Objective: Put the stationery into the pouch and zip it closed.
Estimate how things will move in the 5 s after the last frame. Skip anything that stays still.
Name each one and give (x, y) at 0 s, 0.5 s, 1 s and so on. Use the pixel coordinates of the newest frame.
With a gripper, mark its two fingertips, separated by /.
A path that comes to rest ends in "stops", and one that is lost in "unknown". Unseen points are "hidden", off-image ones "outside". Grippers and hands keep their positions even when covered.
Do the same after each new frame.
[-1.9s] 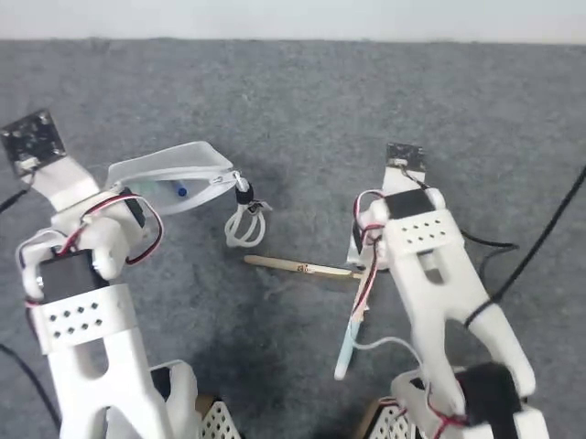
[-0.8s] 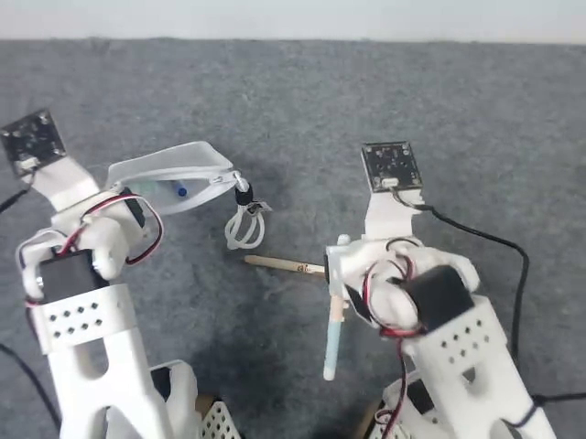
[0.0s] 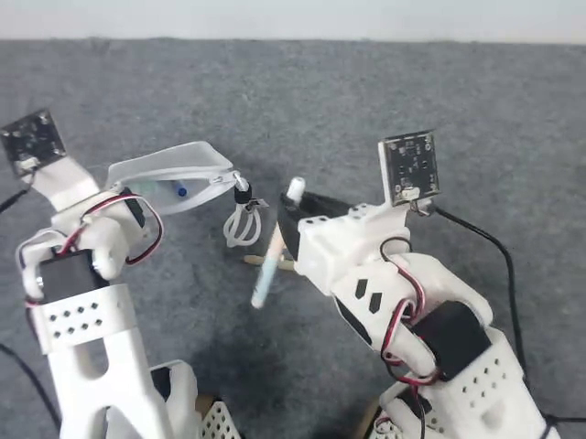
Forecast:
translucent mesh zipper pouch: (169, 179) (169, 179) (169, 179) (169, 179) (169, 179) (169, 179) (169, 179) (167, 180) (163, 182) (149, 187) (129, 191)
pastel blue and pink pen: (277, 242) (259, 198) (243, 170) (231, 165) (219, 160) (201, 172) (182, 188) (169, 193) (161, 189) hidden hidden
left gripper: (114, 190)/(121, 187) (114, 190)/(121, 187) (114, 190)/(121, 187) (114, 190)/(121, 187) (114, 190)/(121, 187) (114, 190)/(121, 187) (114, 190)/(121, 187) (110, 191)/(118, 188) (105, 192)/(112, 189) (88, 196)/(96, 192) (65, 203)/(72, 199)
right gripper: (281, 193)/(301, 191) (270, 152)/(294, 151) (259, 127)/(285, 127) (246, 126)/(271, 126) (233, 125)/(256, 125) (214, 150)/(233, 147) (193, 181)/(207, 175) (189, 202)/(206, 188) (198, 215)/(220, 192) (209, 230)/(239, 202) (231, 260)/(259, 233)

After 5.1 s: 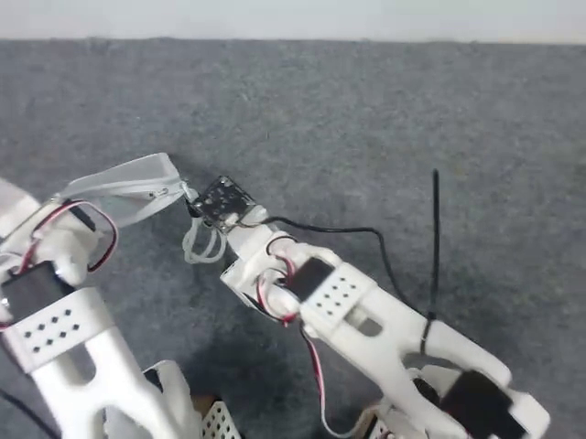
translucent mesh zipper pouch: (125, 192) (125, 192) (125, 192) (124, 191) (124, 191) (153, 186) (183, 181) (207, 177) stops
tan pen: hidden hidden hidden (293, 290) (300, 299) (285, 283) (270, 266) (256, 249) (247, 226) (239, 203) (235, 180)
left gripper: (60, 205)/(68, 200) (60, 205)/(68, 200) (60, 205)/(68, 200) (60, 205)/(68, 200) (60, 205)/(68, 200) (94, 197)/(101, 194) (127, 190)/(135, 187) (154, 184)/(162, 182) stops
right gripper: (236, 267)/(263, 240) (246, 273)/(268, 249) (255, 270)/(266, 255) (257, 266)/(266, 258) (258, 266)/(266, 258) (248, 245)/(258, 238) (237, 224)/(250, 217) (229, 204)/(244, 198) (230, 190)/(248, 182) (231, 176)/(251, 165) (233, 157)/(255, 146)

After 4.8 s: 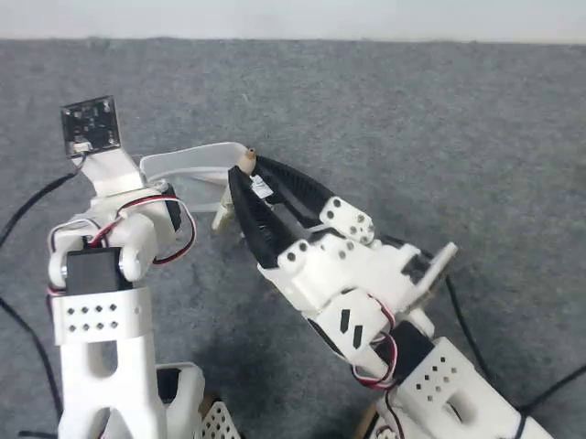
translucent mesh zipper pouch: (207, 177) (207, 177) (207, 177) (207, 177) (207, 178) (207, 179) (205, 180) (191, 183) (175, 187) stops
tan pen: (233, 189) (236, 165) (227, 168) (216, 178) (216, 187) (220, 193) (216, 193) (207, 187) hidden hidden hidden
left gripper: (154, 184)/(162, 182) (154, 184)/(162, 182) (154, 184)/(162, 182) (154, 185)/(163, 183) (155, 186)/(163, 184) (155, 186)/(164, 184) (152, 186)/(160, 184) (133, 188)/(141, 186) (112, 191)/(120, 188) stops
right gripper: (232, 167)/(254, 155) (236, 141)/(257, 132) (229, 150)/(249, 143) (223, 169)/(237, 163) (226, 186)/(239, 180) (219, 197)/(238, 185) (219, 206)/(248, 188) (227, 210)/(265, 187) (229, 211)/(267, 188) (228, 213)/(262, 190) (227, 212)/(255, 192)

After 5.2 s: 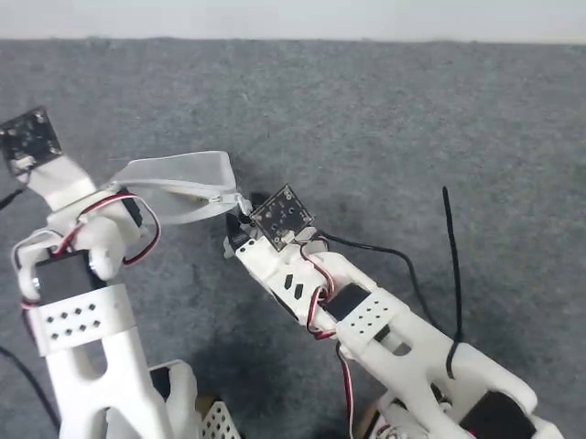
translucent mesh zipper pouch: (174, 187) (175, 191) (181, 183) (209, 173) (251, 171) (285, 183) (297, 190) (303, 187) (313, 186) (320, 193) (321, 199)
pastel blue and pink pen: hidden hidden hidden hidden hidden (276, 185) (277, 184) (282, 181) (289, 181) (295, 189) (294, 196)
tan pen: hidden hidden (190, 187) (212, 187) hidden (287, 184) (288, 183) (293, 180) (300, 179) (305, 187) (305, 193)
green and white glue stick: hidden hidden hidden hidden hidden (286, 153) (285, 152) (285, 153) (286, 158) (288, 170) (288, 176)
left gripper: (112, 191)/(119, 188) (112, 191)/(119, 188) (124, 169)/(132, 166) (170, 147)/(203, 151) (205, 138)/(270, 154) (203, 148)/(277, 168) (179, 168)/(253, 185) (178, 188)/(249, 209) (197, 198)/(259, 233) (237, 212)/(286, 261) (268, 203)/(308, 250)
right gripper: (227, 212)/(252, 193) (230, 223)/(245, 211) (231, 249)/(242, 239) (232, 273)/(246, 258) (237, 269)/(252, 253) (244, 259)/(259, 243) (252, 253)/(267, 238) (268, 243)/(283, 229) (286, 237)/(301, 222) (299, 241)/(313, 226) (297, 248)/(312, 233)

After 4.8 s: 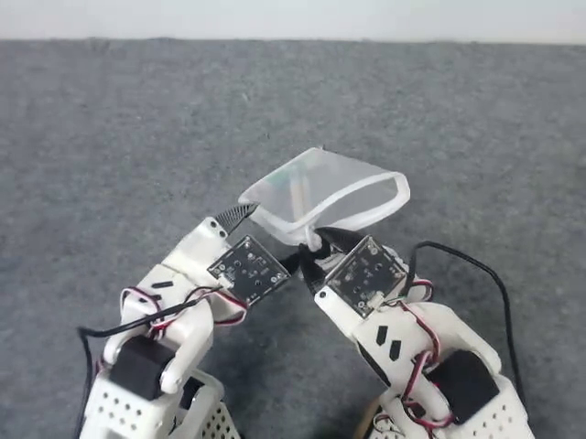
translucent mesh zipper pouch: (321, 197) (320, 202) (311, 192) (311, 192) (309, 190) (307, 188) (305, 188) (303, 188) (299, 186) (287, 188) (280, 194)
pastel blue and pink pen: (295, 193) (294, 199) (290, 190) (290, 190) (289, 190) (287, 190) (286, 191) (285, 193) (283, 195) (271, 198) (267, 201)
tan pen: (305, 190) (305, 197) (301, 187) (301, 187) (299, 187) (296, 187) (295, 188) (293, 189) (289, 192) (277, 194) (270, 195)
green and white glue stick: (288, 174) (287, 179) (285, 180) (285, 180) (280, 181) (276, 182) (273, 184) (270, 185) (262, 188) (239, 191) (222, 192)
left gripper: (259, 203)/(306, 251) (282, 202)/(311, 249) (296, 209)/(303, 225) (295, 209)/(304, 224) (293, 207)/(303, 223) (293, 206)/(302, 222) (295, 207)/(304, 223) (298, 208)/(305, 224) (298, 209)/(305, 224) (298, 211)/(305, 224) (294, 212)/(306, 225)
right gripper: (300, 243)/(315, 229) (293, 255)/(307, 240) (297, 240)/(311, 226) (309, 207)/(326, 194) (319, 189)/(336, 179) (329, 172)/(346, 164) (343, 162)/(361, 154) (358, 151)/(376, 143) (378, 131)/(397, 125) (385, 123)/(403, 120) (387, 127)/(404, 126)

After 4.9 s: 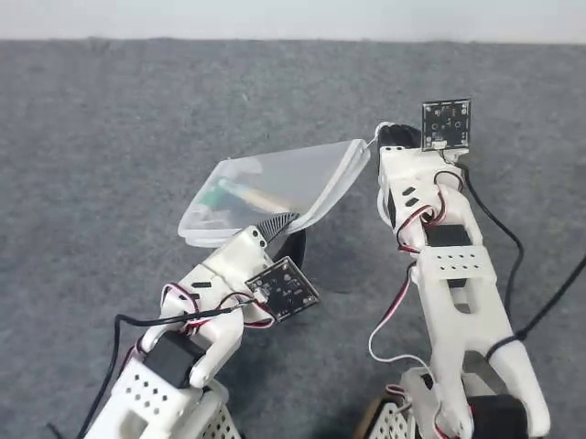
translucent mesh zipper pouch: (273, 192) (307, 201) (328, 206) stops
pastel blue and pink pen: (257, 199) (305, 207) (333, 211) stops
tan pen: (263, 195) (301, 194) (324, 193) stops
dark blue pen: (256, 207) (303, 214) (331, 219) stops
green and white glue stick: (215, 192) (248, 190) (267, 189) stops
left gripper: (299, 214)/(306, 225) (271, 203)/(306, 224) (253, 195)/(305, 224) (250, 193)/(285, 211) (252, 191)/(258, 193) (254, 193)/(259, 195) (233, 202)/(238, 204) (224, 217)/(230, 219) (223, 243)/(228, 246) (221, 263)/(227, 265) (218, 270)/(224, 272)
right gripper: (383, 126)/(396, 124) (405, 132)/(432, 131) (420, 135)/(452, 135) (414, 136)/(434, 137) (398, 141)/(406, 141) (390, 149)/(397, 149) (384, 174)/(392, 173) (385, 204)/(393, 204) (384, 280)/(392, 279) (385, 301)/(393, 301) (385, 303)/(393, 302)

